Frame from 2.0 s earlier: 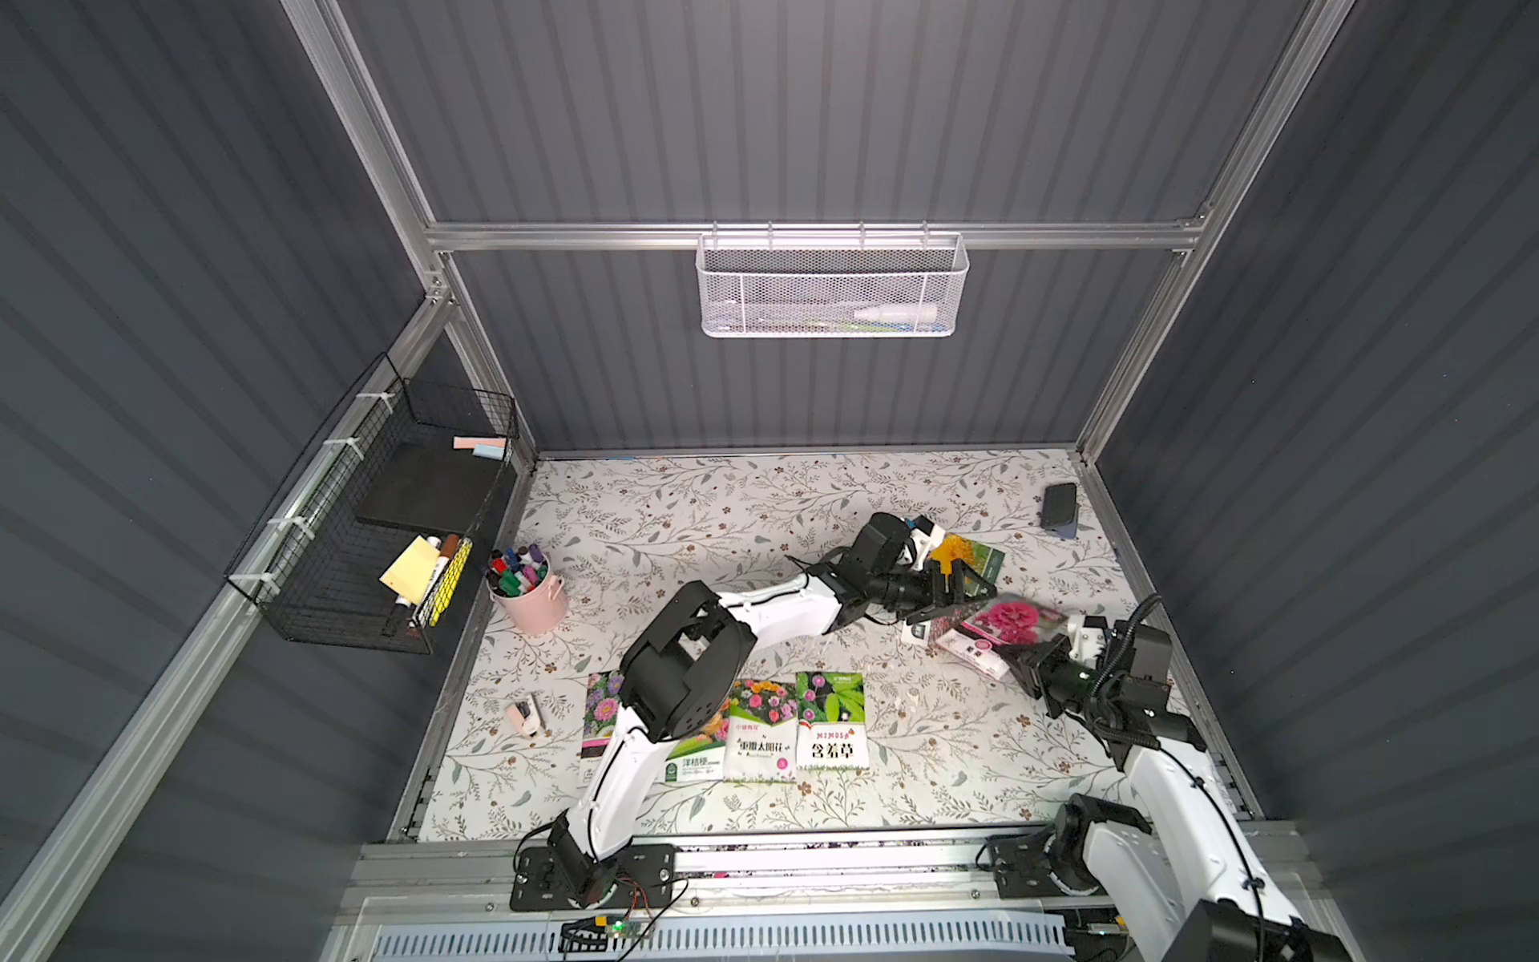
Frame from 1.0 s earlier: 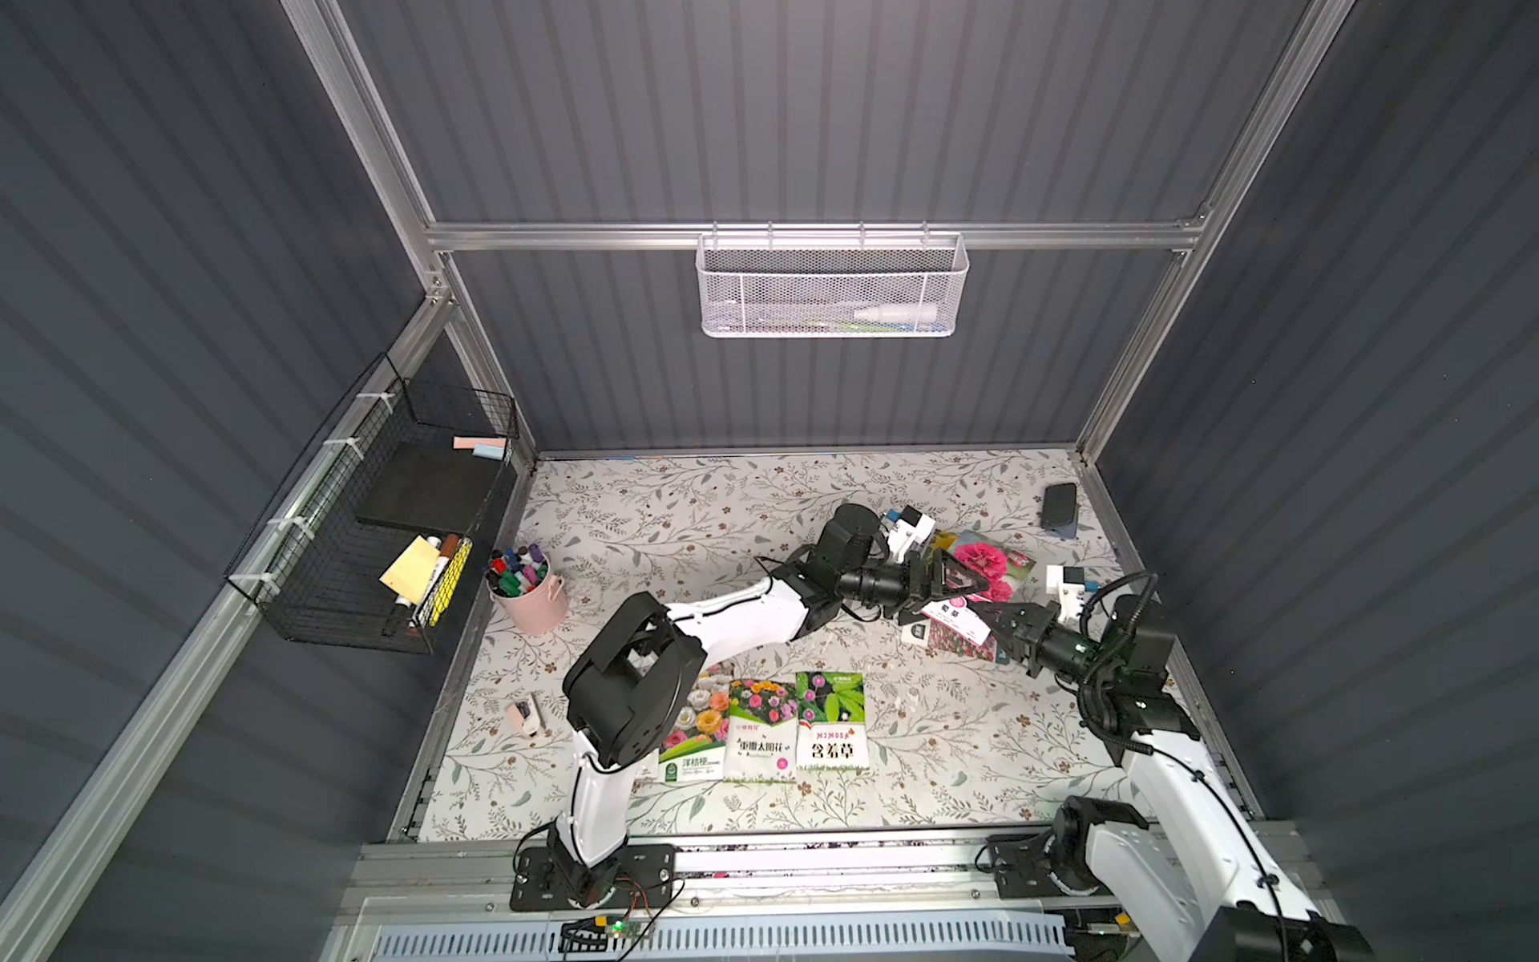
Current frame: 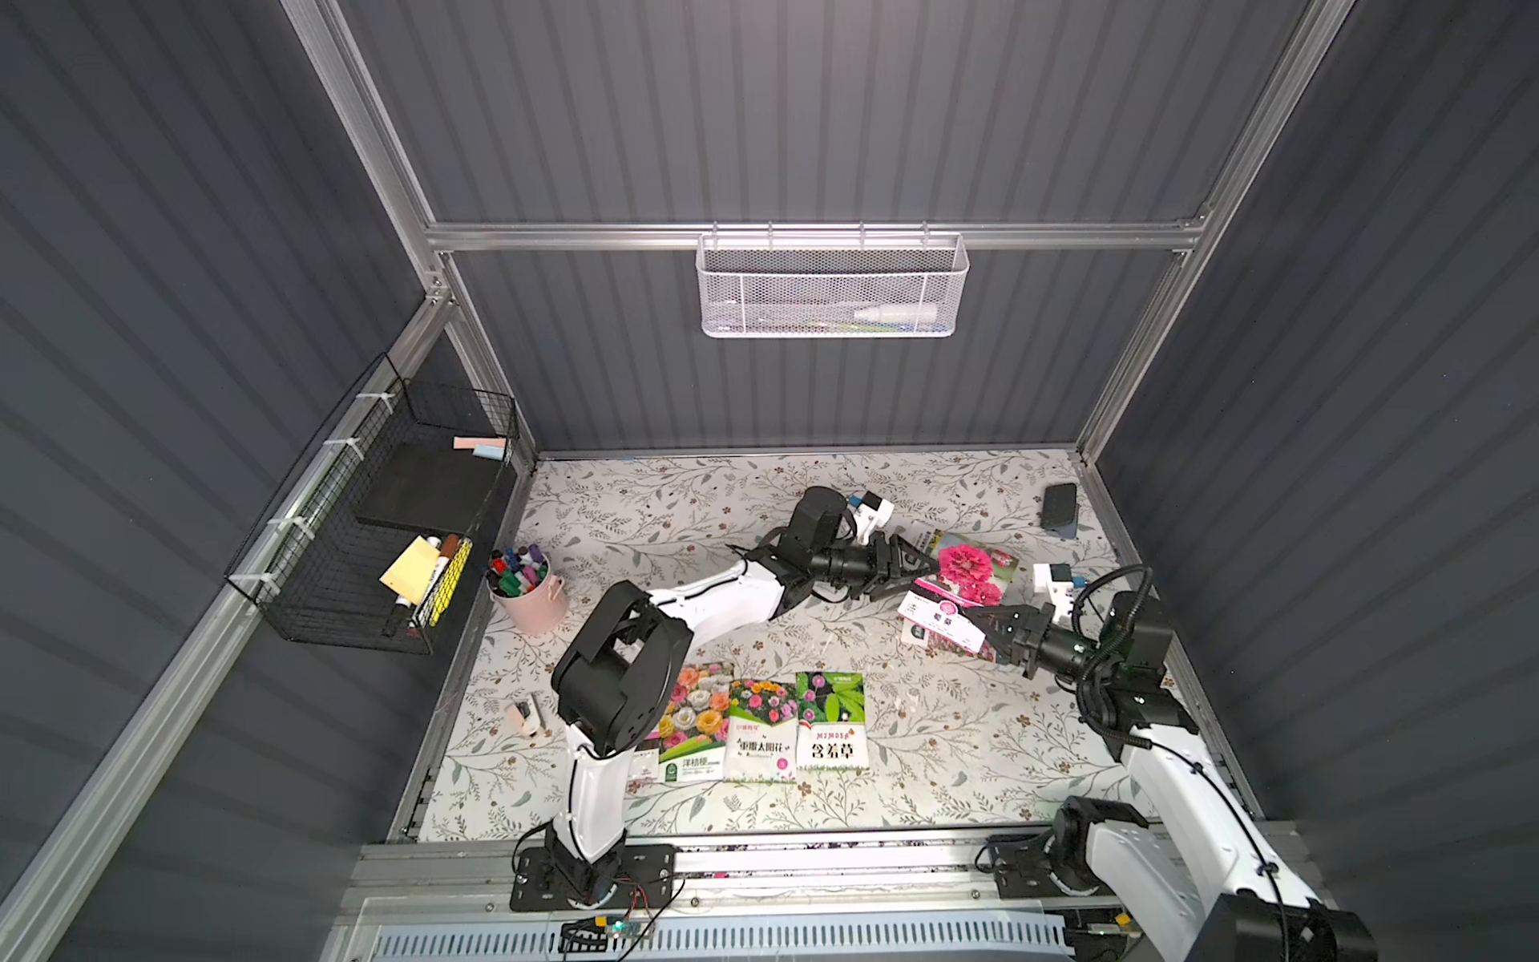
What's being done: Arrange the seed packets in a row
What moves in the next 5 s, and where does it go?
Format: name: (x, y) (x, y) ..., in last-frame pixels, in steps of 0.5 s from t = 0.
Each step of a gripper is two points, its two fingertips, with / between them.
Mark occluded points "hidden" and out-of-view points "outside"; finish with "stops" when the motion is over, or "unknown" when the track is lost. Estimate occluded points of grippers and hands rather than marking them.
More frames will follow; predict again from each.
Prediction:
pink flower seed packet: (959, 594) (952, 596) (938, 595) (920, 572) (923, 571) (926, 584) (928, 631) (925, 697) (915, 713) stops
robot's left gripper: (923, 583)/(940, 569) (945, 558)/(947, 557) (908, 579)/(909, 577) (893, 549)/(894, 548) (900, 547)/(901, 546) (901, 559)/(902, 558) (840, 579)/(877, 552) (805, 596)/(853, 576) stops
robot's right gripper: (966, 613)/(966, 614) (961, 619)/(961, 620) (961, 607)/(963, 637) (958, 611)/(961, 647) (942, 600)/(943, 624) (940, 597)/(940, 598) (958, 627)/(958, 628) (950, 706)/(951, 707) (941, 724)/(942, 725) stops

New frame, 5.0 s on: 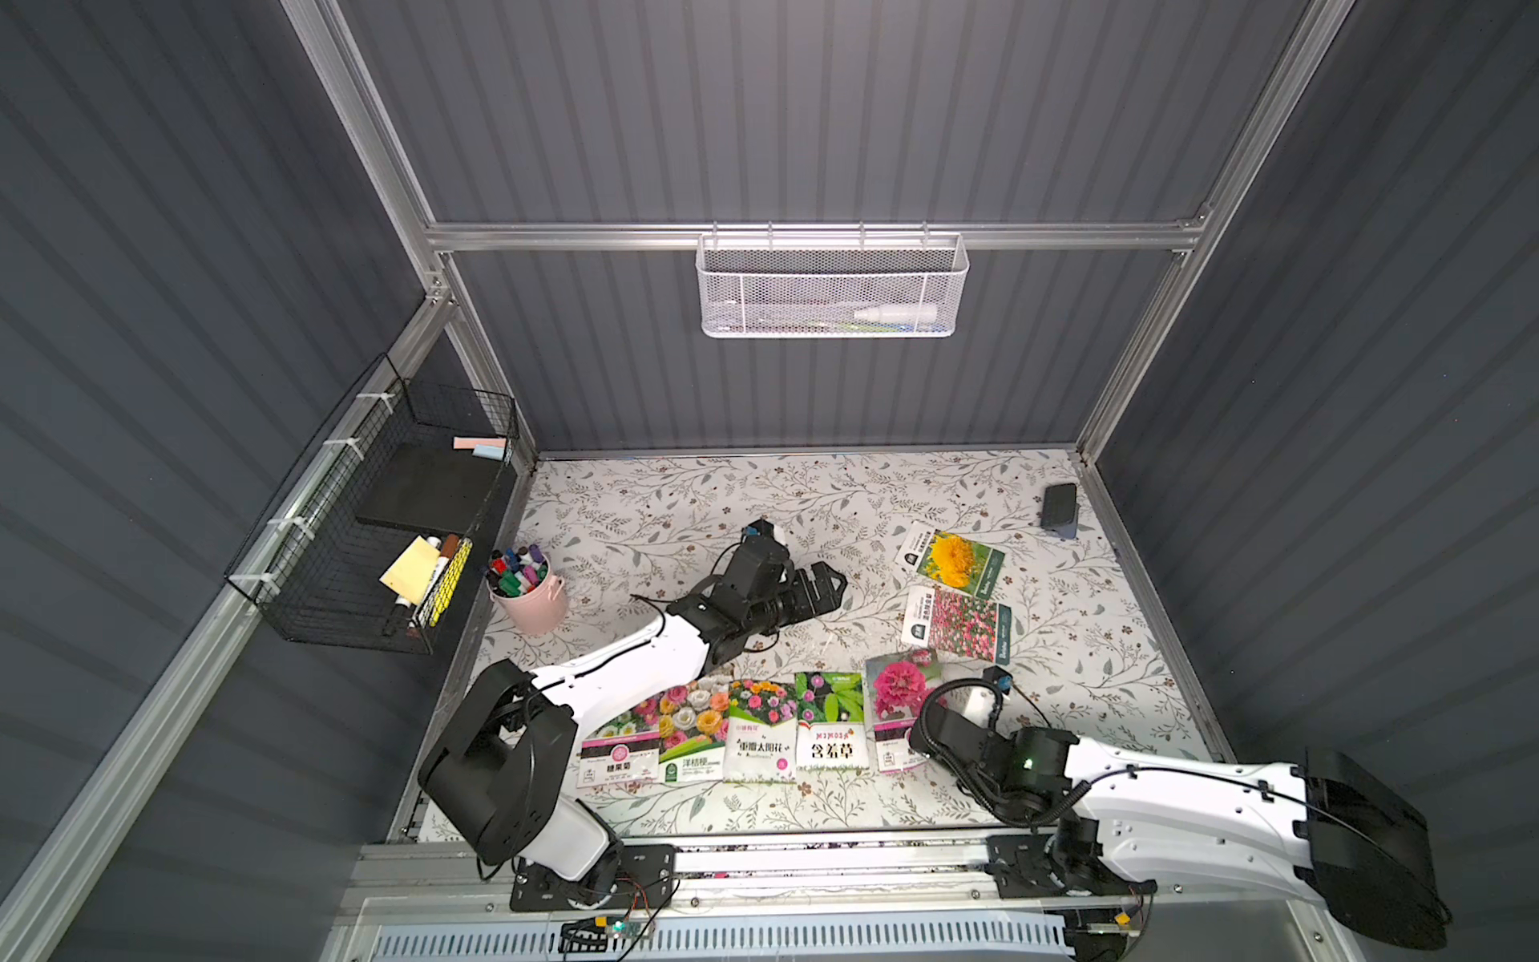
robot's left gripper: (794, 600)/(844, 582) (793, 602)/(843, 584) (793, 602)/(843, 584) (794, 602)/(844, 585) (800, 602)/(849, 585) (800, 602)/(850, 586) (800, 600)/(850, 585) (855, 574)/(903, 564) (897, 600)/(945, 596) (915, 608)/(959, 597) (940, 595)/(951, 591)
robot's right gripper: (929, 723)/(939, 729) (924, 722)/(944, 734) (913, 719)/(955, 745) (913, 735)/(963, 760) (907, 731)/(970, 754) (912, 692)/(966, 721) (885, 684)/(934, 711) (971, 636)/(1018, 676) (996, 620)/(1030, 670) (972, 586)/(989, 621) (972, 593)/(988, 629)

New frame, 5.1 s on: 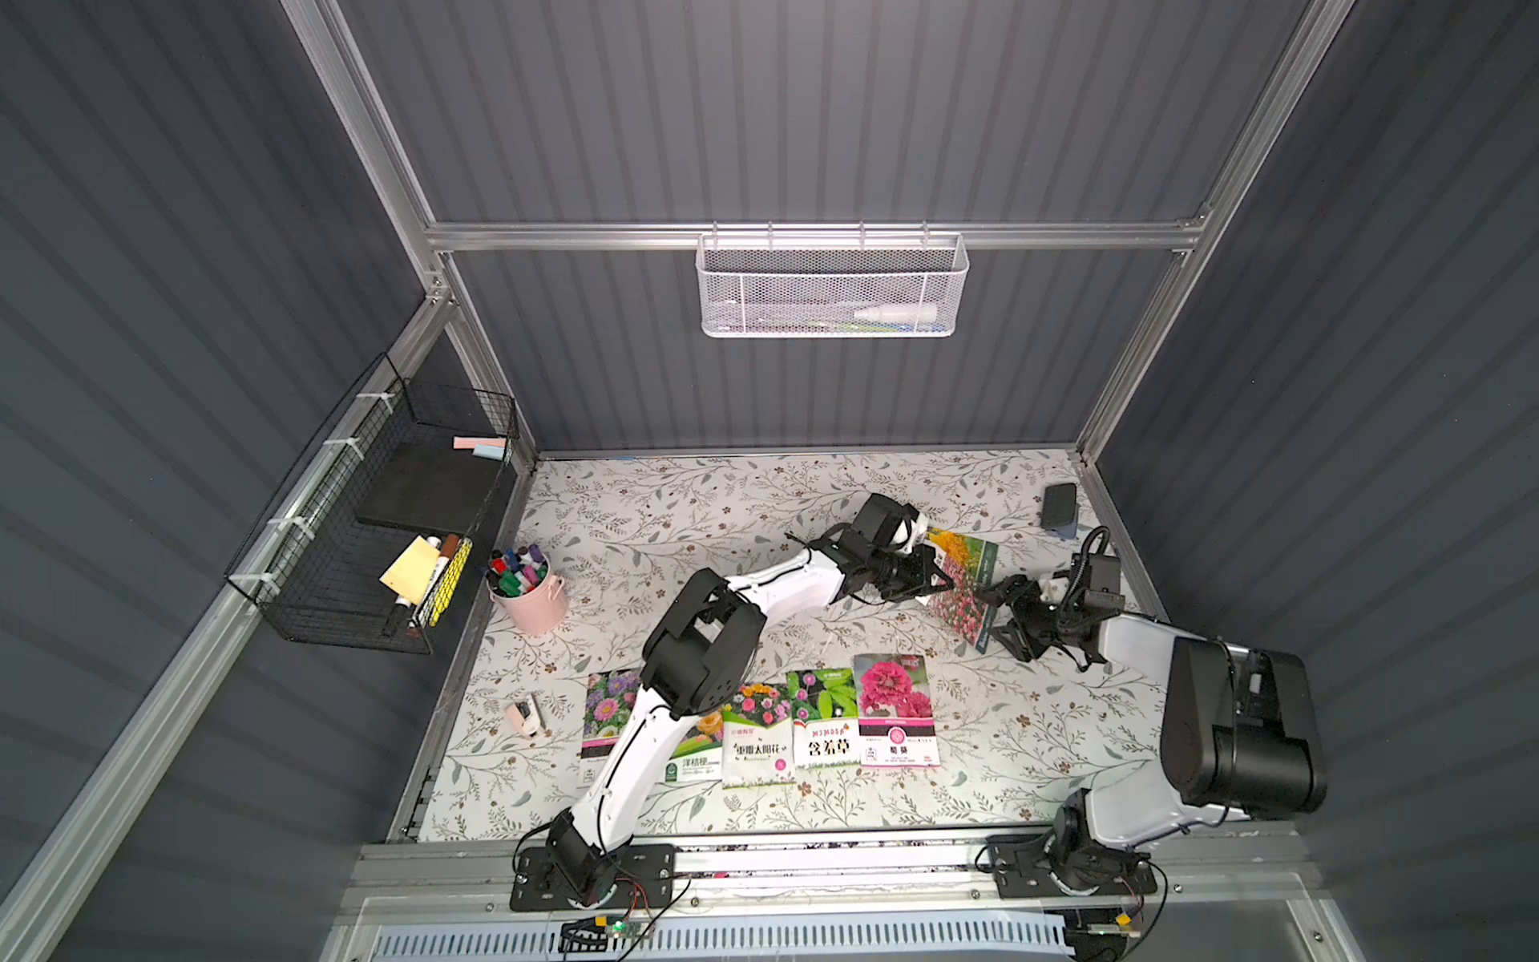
seed packet with small red flowers: (959, 601) (961, 579) (967, 582) (989, 609) (1003, 615) (1003, 590) (1003, 595) (1000, 615) (987, 660) (974, 705) (973, 702)
robot's left gripper: (948, 583)/(950, 582) (944, 567)/(945, 566) (947, 566)/(954, 558) (888, 589)/(929, 568) (928, 625)/(968, 596) (962, 596)/(988, 560) (988, 591)/(993, 584) (982, 636)/(984, 634) (958, 708)/(961, 707) stops
robot's right gripper: (974, 593)/(991, 630) (988, 569)/(996, 606) (984, 593)/(985, 595) (1005, 650)/(1006, 652) (1019, 609)/(1019, 611) (1018, 592)/(1019, 594) (1014, 591)/(1015, 593) (1034, 584)/(1059, 634) (994, 618)/(1012, 669) (970, 653)/(988, 705) (958, 650)/(979, 703)

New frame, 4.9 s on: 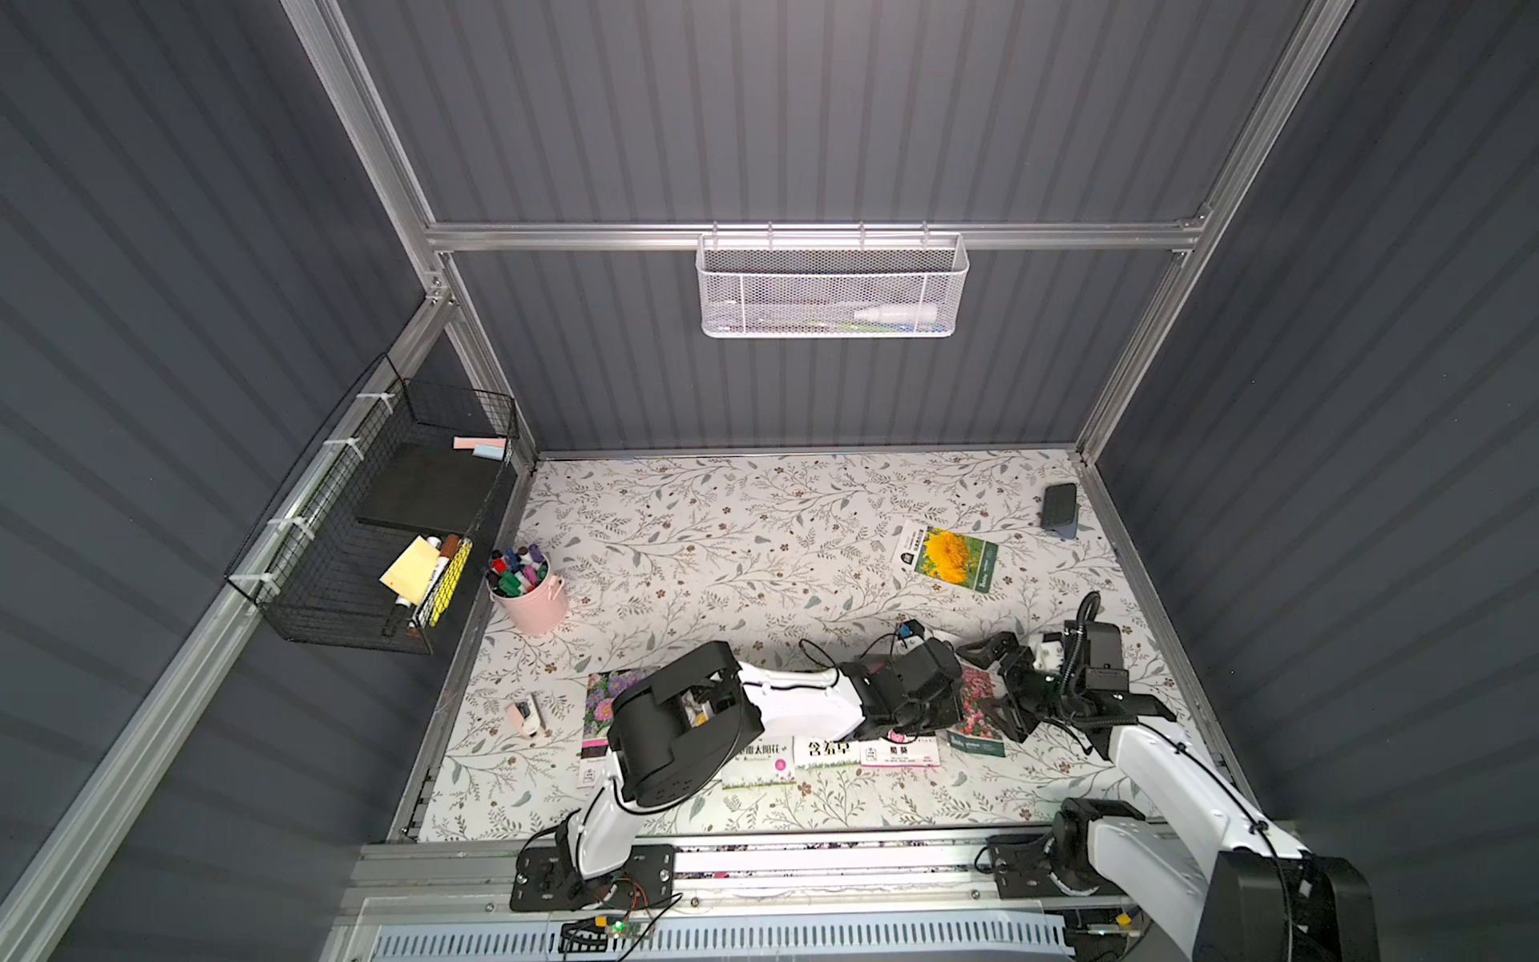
robot's left gripper: (955, 707)/(957, 706) (945, 718)/(965, 713) (970, 721)/(973, 721) (971, 729)/(987, 725) (959, 731)/(996, 727) (939, 691)/(983, 689) (922, 682)/(966, 682) (895, 662)/(958, 662) (875, 651)/(937, 650) (862, 639)/(924, 635) (862, 640)/(924, 635)
robot's right gripper: (958, 651)/(979, 703) (955, 647)/(975, 699) (960, 642)/(982, 694) (958, 643)/(980, 696) (960, 642)/(980, 695) (970, 646)/(989, 700) (962, 652)/(988, 707) (982, 659)/(1016, 711) (996, 683)/(1035, 737) (983, 680)/(1018, 733) (978, 689)/(1011, 744)

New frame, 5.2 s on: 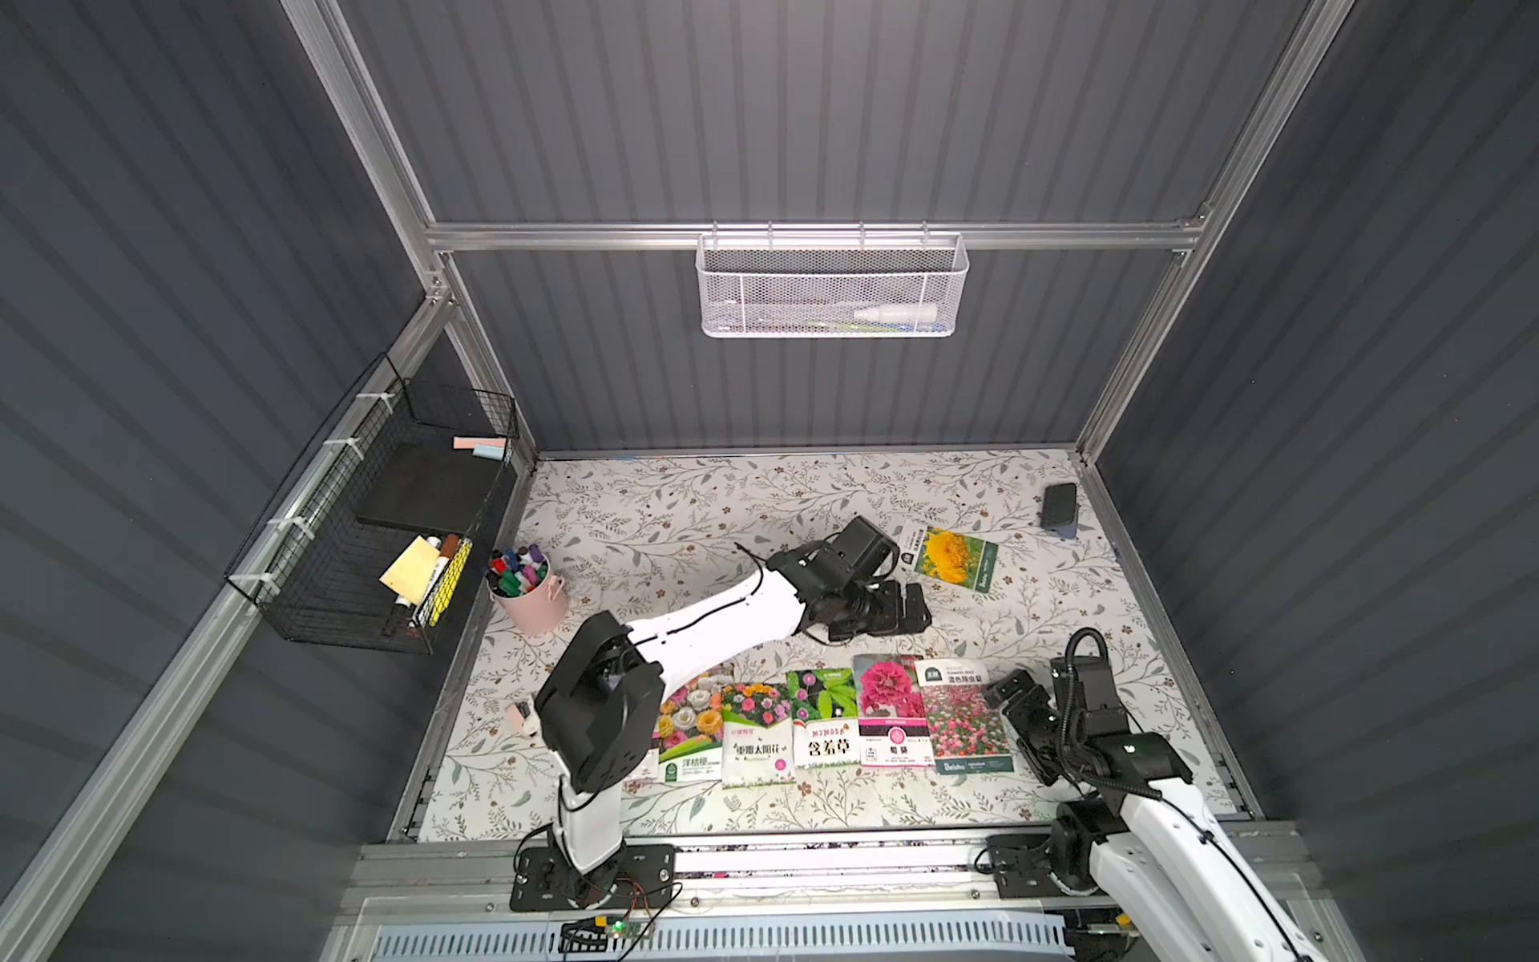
yellow flower seed packet: (947, 556) (947, 556) (947, 556) (943, 561) (939, 566) (952, 555) (966, 553) (977, 560) (998, 560) stops
robot's left gripper: (867, 625)/(925, 618) (875, 535)/(918, 526) (883, 533)/(917, 518) (919, 555)/(950, 534) (923, 564)/(930, 558) (937, 546)/(939, 545) (942, 549)/(943, 547) (933, 569)/(953, 534) (929, 587)/(962, 546) (947, 595)/(972, 568) (964, 579)/(972, 566)
robot's right gripper: (984, 689)/(1019, 743) (1002, 573)/(1035, 625) (986, 536)/(1012, 583) (971, 517)/(994, 561) (964, 527)/(985, 572) (983, 548)/(1004, 596) (991, 560)/(995, 585) (992, 574)/(993, 575) (1036, 569)/(1037, 571) (1022, 572)/(1022, 573) (1023, 581)/(1024, 582)

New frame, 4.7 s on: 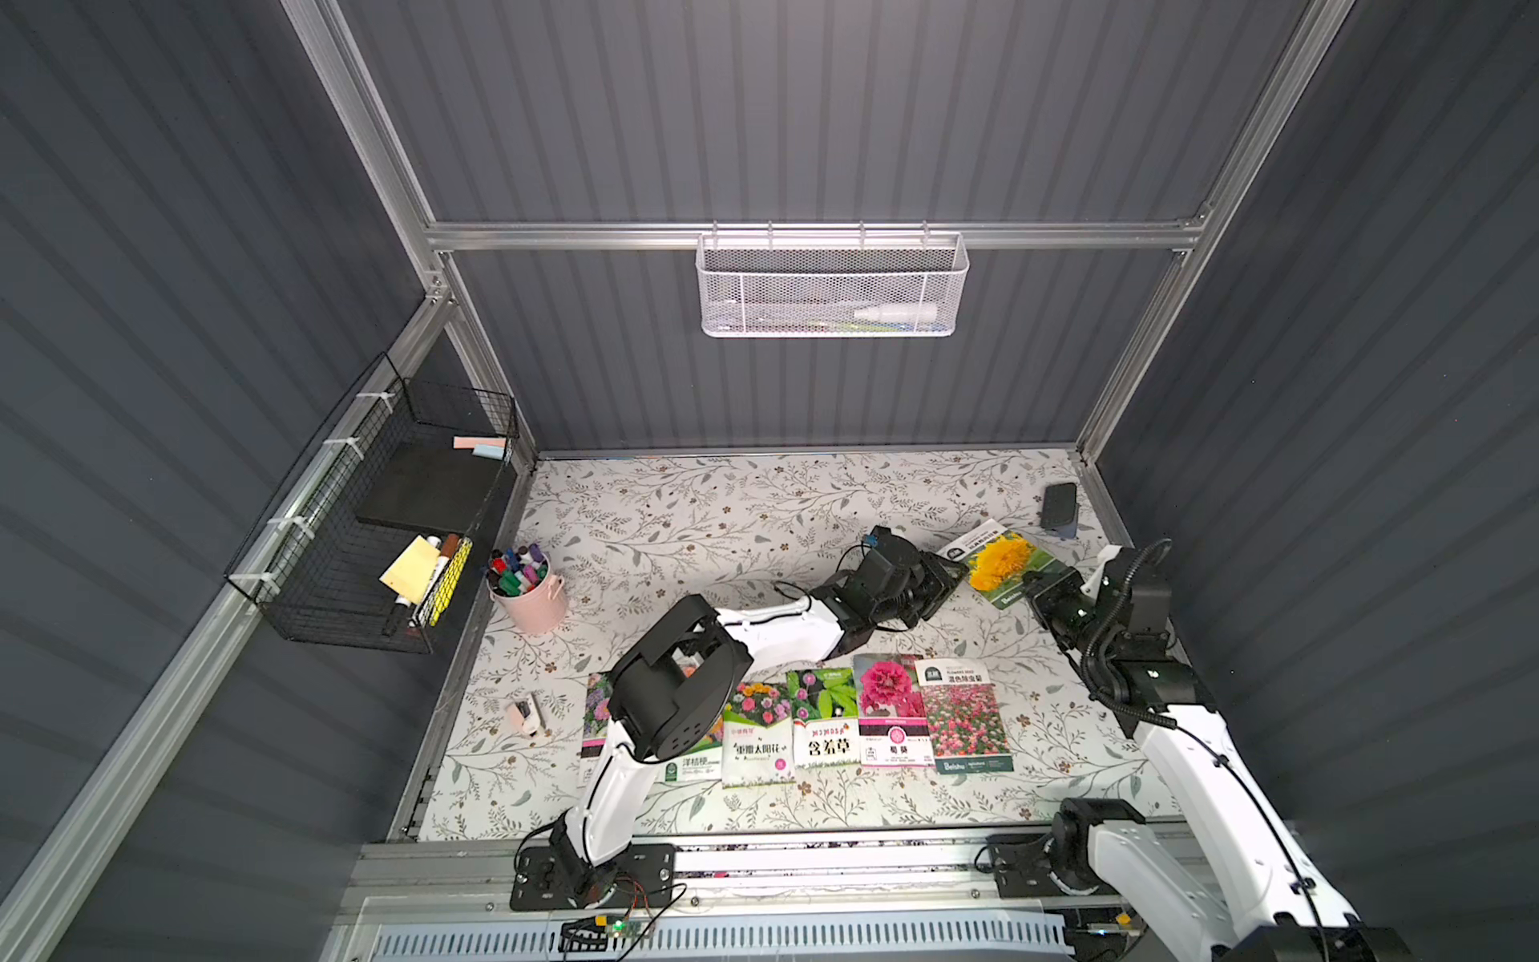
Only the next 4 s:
yellow flower seed packet: (1000, 565) (998, 565) (1000, 596) (1007, 673) (1032, 716) (1033, 704) stops
robot's left gripper: (953, 587)/(967, 570) (976, 565)/(978, 563) (992, 589)/(994, 587) (1002, 664)/(1004, 663) (1010, 695)/(1012, 695) (1013, 687)/(1016, 687) (1014, 692)/(1028, 689) (1014, 703)/(1046, 697) (1006, 712)/(1052, 708)
robot's right gripper: (1025, 575)/(1026, 577) (1022, 584)/(1023, 586) (1032, 581)/(1061, 623) (1038, 612)/(1066, 660) (1021, 641)/(1039, 691) stops

